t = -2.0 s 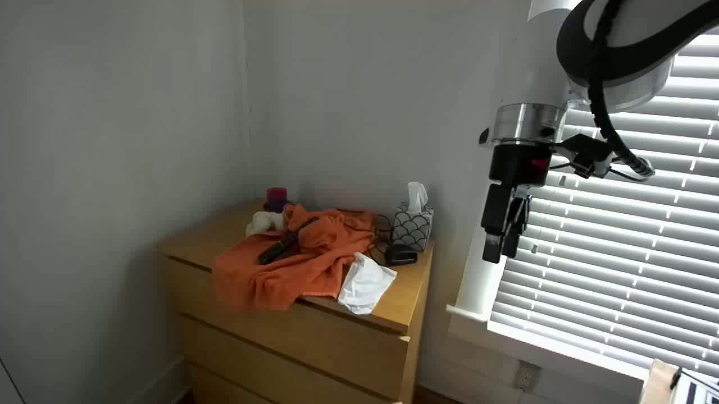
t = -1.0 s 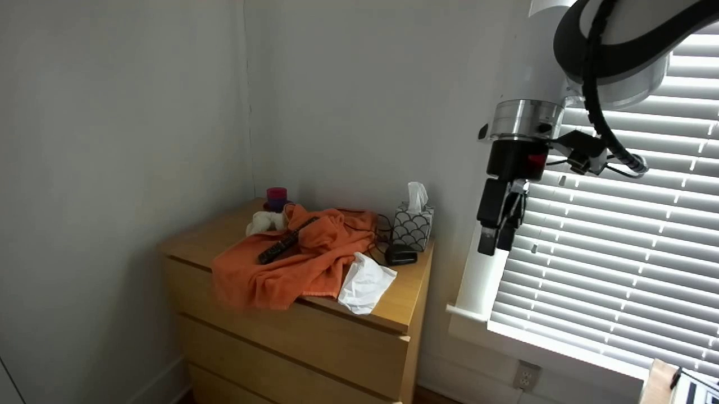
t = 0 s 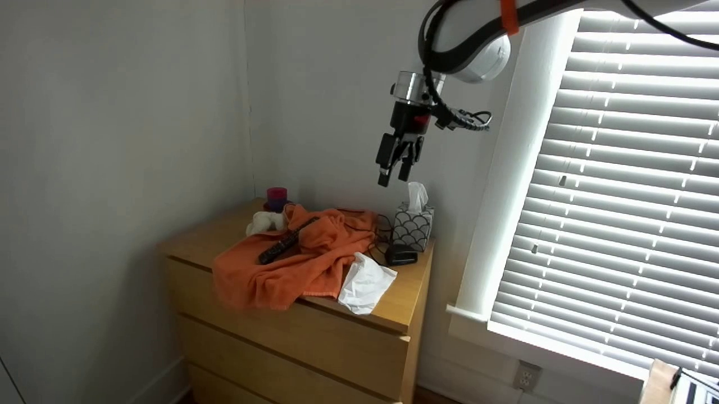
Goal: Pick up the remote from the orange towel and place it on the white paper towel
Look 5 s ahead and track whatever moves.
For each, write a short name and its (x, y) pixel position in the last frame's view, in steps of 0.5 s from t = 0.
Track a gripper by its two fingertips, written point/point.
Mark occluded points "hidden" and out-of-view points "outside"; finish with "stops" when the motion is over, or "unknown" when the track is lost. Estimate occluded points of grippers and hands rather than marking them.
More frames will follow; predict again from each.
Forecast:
gripper: (402, 180)/(384, 186) (402, 178)/(384, 183) (385, 174)/(375, 182) (354, 186)/(355, 197) (324, 197)/(332, 213) (322, 196)/(330, 212) (313, 207)/(316, 226) (306, 210)/(303, 229) (318, 210)/(308, 225) (317, 218)/(309, 235) (313, 214)/(310, 234)

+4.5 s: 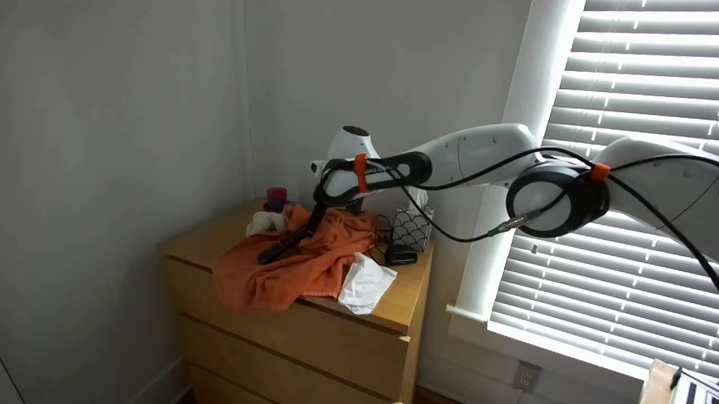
black remote control: (286, 242) (285, 242) (284, 241) (285, 239) (285, 242) (285, 243) (286, 243) (286, 244) (285, 232) (284, 218) (284, 202)
gripper: (316, 218)/(309, 235) (313, 214)/(310, 234) (305, 224)/(305, 239) (308, 219)/(308, 230) (311, 201)/(311, 201) (307, 200)/(307, 204) (303, 216)/(302, 231) (312, 227)/(313, 244) (312, 229)/(313, 240) (311, 204)/(311, 213) (311, 191)/(310, 200)

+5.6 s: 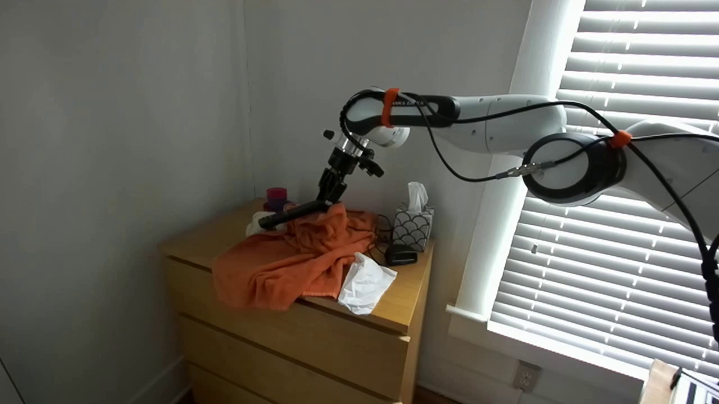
black remote control: (293, 213) (307, 223) (312, 224) (316, 242) (330, 267) (346, 265) (353, 269) (378, 267) (378, 270) (375, 276) (374, 279)
gripper: (319, 204)/(323, 211) (328, 212)/(337, 218) (333, 212)/(342, 218) (334, 227)/(345, 233) (342, 250)/(357, 255) (354, 247)/(369, 252) (356, 252)/(372, 256) (378, 252)/(396, 254) (378, 254)/(395, 256) (374, 258)/(391, 260) (369, 253)/(396, 257)

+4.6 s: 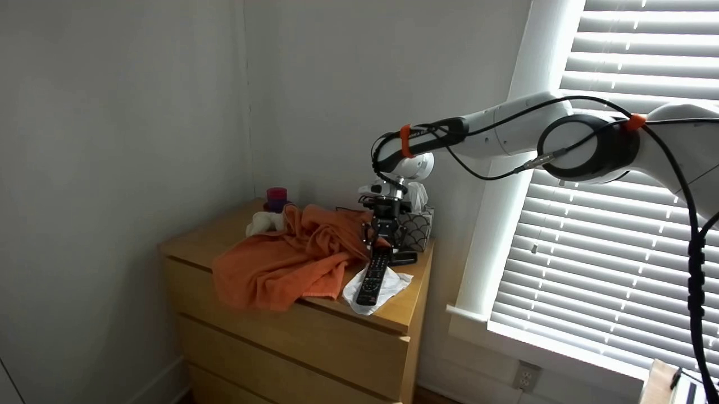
gripper: (374, 259)/(391, 261) (367, 250)/(395, 254) (359, 235)/(387, 239) (347, 241)/(377, 244) (345, 251)/(375, 253) (346, 274)/(377, 277) (351, 264)/(382, 267) (364, 268)/(397, 269) (373, 276)/(405, 275) (365, 271)/(396, 273) (366, 275)/(396, 276)

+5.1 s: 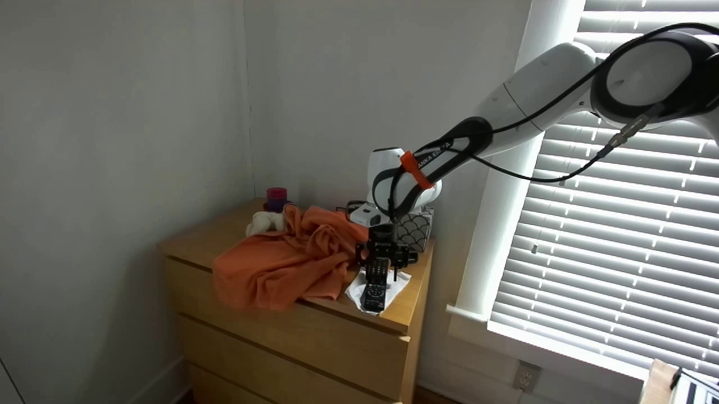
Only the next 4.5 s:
gripper: (369, 278)/(394, 279) (373, 281)/(391, 281) (371, 277)/(390, 277) (369, 274)/(389, 276) (377, 278)/(394, 283) (389, 275)/(404, 280) (386, 270)/(401, 276) (380, 276)/(394, 283) (373, 273)/(395, 283) (369, 242)/(400, 249)

